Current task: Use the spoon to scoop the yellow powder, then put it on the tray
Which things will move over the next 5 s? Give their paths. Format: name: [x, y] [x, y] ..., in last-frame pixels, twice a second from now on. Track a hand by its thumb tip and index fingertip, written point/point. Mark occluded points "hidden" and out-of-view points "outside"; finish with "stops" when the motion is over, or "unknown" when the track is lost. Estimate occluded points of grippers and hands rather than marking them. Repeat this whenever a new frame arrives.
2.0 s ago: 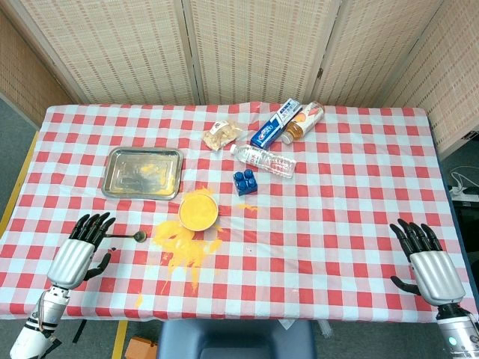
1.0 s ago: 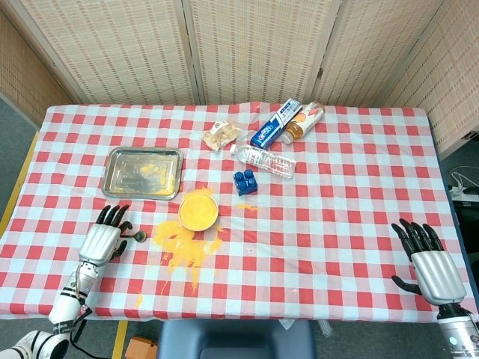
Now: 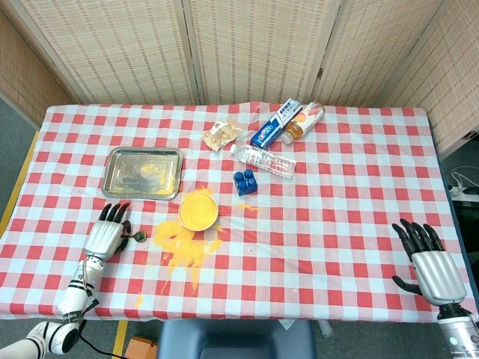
small dark metal spoon: [127, 236] [127, 237] [126, 234] [156, 222] [191, 216] [193, 214] [194, 213] [194, 213] [194, 213] [194, 214] [194, 218]
left robot hand: [127, 237]/[129, 232] [126, 236]/[127, 233] [126, 234]/[127, 230] [155, 221]/[157, 217] [189, 214]/[192, 206] [186, 212]/[191, 202] [172, 210]/[179, 196] [162, 215]/[169, 200] [167, 213]/[172, 202] [170, 214]/[174, 208] [171, 222]/[174, 218]
right robot hand: [393, 277]/[393, 224] [393, 277]/[393, 224] [392, 277]/[392, 224] [394, 277]/[395, 224] [398, 276]/[399, 222] [400, 275]/[402, 222] [400, 276]/[402, 222] stops

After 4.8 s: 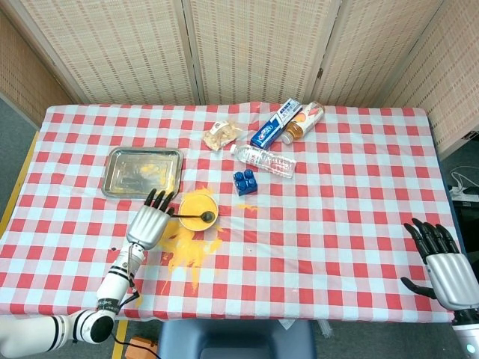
small dark metal spoon: [194, 216] [195, 221] [199, 224] [205, 226] stops
left robot hand: [169, 217]/[172, 212] [174, 230]/[176, 225] [182, 241]/[185, 236] [192, 247]/[197, 239] [189, 251]/[197, 234] [195, 253]/[200, 240] [201, 252]/[204, 242] [203, 250]/[206, 242] [203, 247]/[205, 241] stops

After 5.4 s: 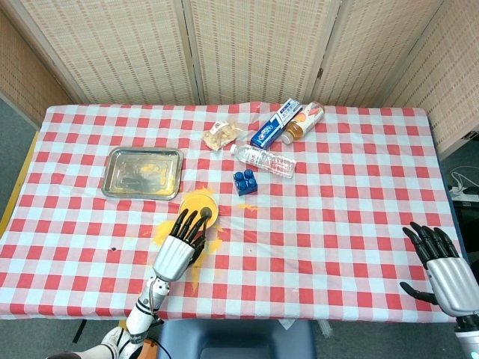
small dark metal spoon: [204, 226] [205, 226] [205, 226] [204, 226] [200, 226] [197, 223] [200, 220] [203, 224] [196, 218] [193, 212] [193, 209]
left robot hand: [203, 245]/[204, 239] [204, 246]/[206, 240] [206, 245]/[207, 240] [205, 243]/[207, 238] [202, 240]/[204, 235] [197, 234]/[198, 229] [197, 231]/[197, 226] [198, 229]/[198, 224] [193, 219]/[192, 215] [189, 212]/[188, 208] [187, 211]/[187, 206]

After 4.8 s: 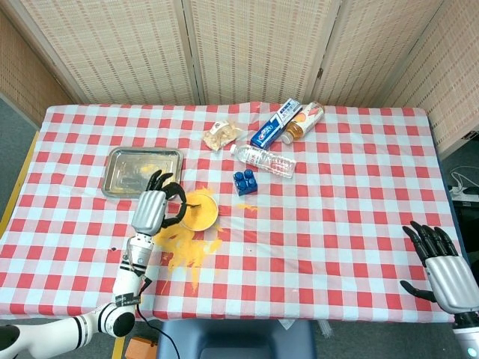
small dark metal spoon: [190, 205] [196, 215] [192, 215] [190, 208] [189, 204] [189, 202] [190, 204] [192, 212] [192, 203] stops
left robot hand: [185, 206]/[184, 201] [190, 216]/[190, 212] [186, 215]/[185, 211] [183, 208]/[182, 204] [182, 205]/[181, 201] [182, 204]/[181, 200] [183, 207]/[183, 204] [185, 214]/[185, 210] [183, 205]/[183, 201] [182, 206]/[181, 203] [181, 210]/[181, 207]

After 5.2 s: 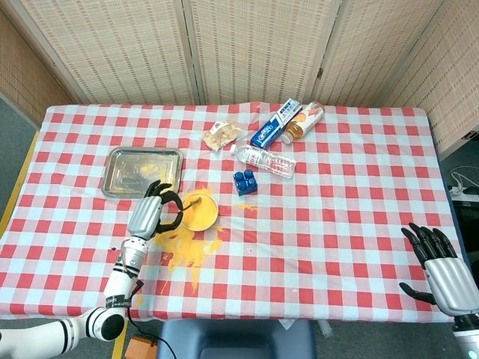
small dark metal spoon: [190, 205] [191, 214] [194, 218] [191, 217] [187, 210] [187, 207] [187, 203] [178, 190] [155, 164] [150, 164] [153, 182]
left robot hand: [181, 212]/[181, 209] [181, 216]/[181, 212] [182, 218]/[182, 214] [177, 215]/[177, 212] [172, 209]/[172, 205] [173, 206]/[173, 202] [171, 202]/[172, 199] [161, 188]/[162, 185] [139, 163]/[140, 159] [134, 158]/[135, 153] [136, 156]/[138, 145]

